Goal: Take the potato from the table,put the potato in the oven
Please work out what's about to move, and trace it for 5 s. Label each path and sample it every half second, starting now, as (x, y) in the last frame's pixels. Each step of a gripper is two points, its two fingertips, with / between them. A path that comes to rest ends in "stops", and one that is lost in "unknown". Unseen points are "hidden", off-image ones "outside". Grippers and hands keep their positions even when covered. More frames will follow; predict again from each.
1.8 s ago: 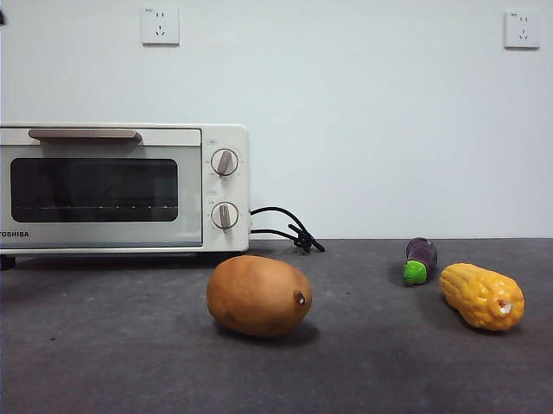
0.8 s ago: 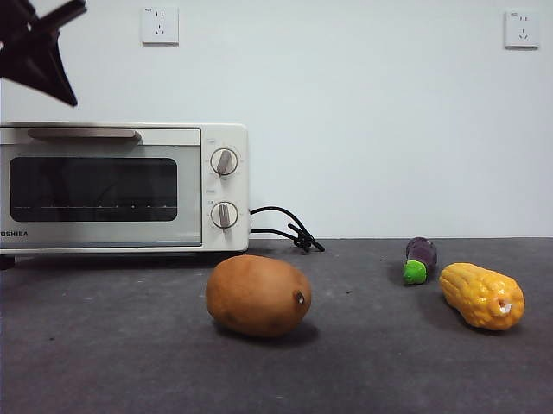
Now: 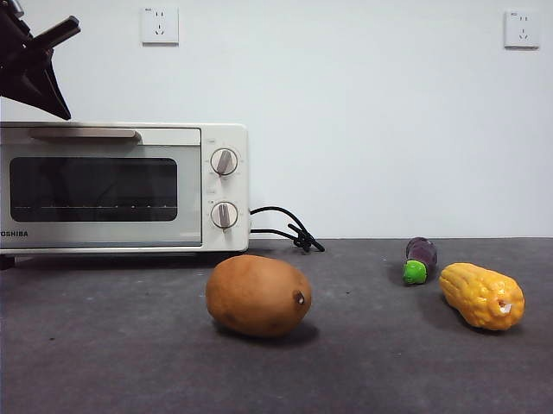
oven door with glass window: (98, 187) (98, 187) (98, 187) (97, 188) (96, 190) (94, 199) (93, 213) (90, 242) (90, 256) stops
left gripper: (67, 120)/(70, 118) (65, 129)/(67, 127) (58, 132)/(62, 130) (47, 140)/(51, 138) (63, 148)/(68, 146) (43, 169)/(49, 167) (23, 188)/(30, 186) (12, 193)/(18, 191) (37, 187)/(44, 185) (95, 153)/(102, 151) outside

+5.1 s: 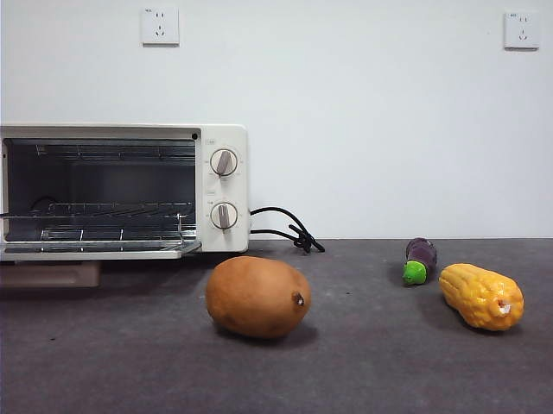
brown potato: (258, 296) (258, 296) (258, 296) (258, 296) (258, 296) (255, 298) (211, 247) (111, 178) (91, 180) (122, 172) (131, 174)
right gripper: outside outside (276, 0)/(346, 78) (244, 110)/(335, 158) (217, 240)/(310, 244) (215, 292)/(293, 277) (173, 248)/(247, 234) (78, 173)/(145, 186) (62, 174)/(120, 190) (95, 166)/(145, 181) (107, 168)/(154, 183)

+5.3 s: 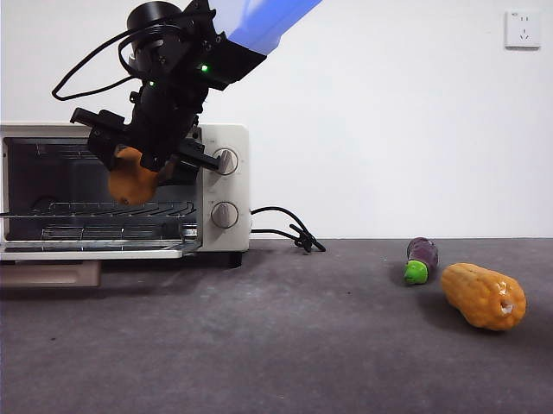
brown potato: (133, 176) (136, 175) (128, 188) (118, 191) stops
right gripper: (111, 170)/(156, 185) (114, 169)/(159, 184) (99, 163)/(171, 185) (83, 147)/(160, 168) (57, 121)/(139, 135) outside outside (410, 0)/(440, 56) (426, 0)/(454, 75) (436, 0)/(465, 66) (436, 0)/(465, 66)

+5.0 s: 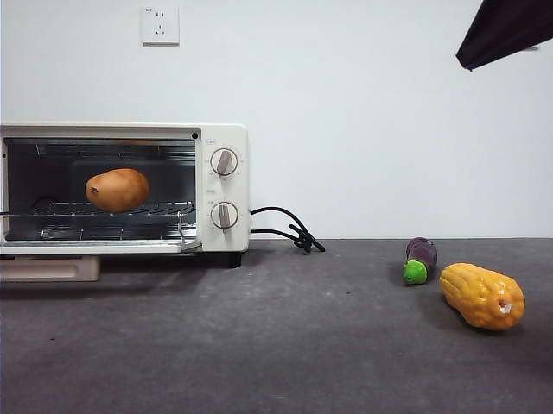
brown potato: (118, 190) (120, 184) (124, 180) (128, 178) (132, 181) (135, 187) stops
oven door with glass window: (90, 252) (91, 231) (93, 214) (95, 198) (97, 188) stops
right gripper: (436, 0)/(465, 66) (436, 0)/(465, 66) (435, 0)/(464, 66) (434, 0)/(462, 65) (433, 0)/(462, 65) (445, 0)/(471, 72) (503, 0)/(519, 103) (544, 0)/(551, 91) outside outside outside

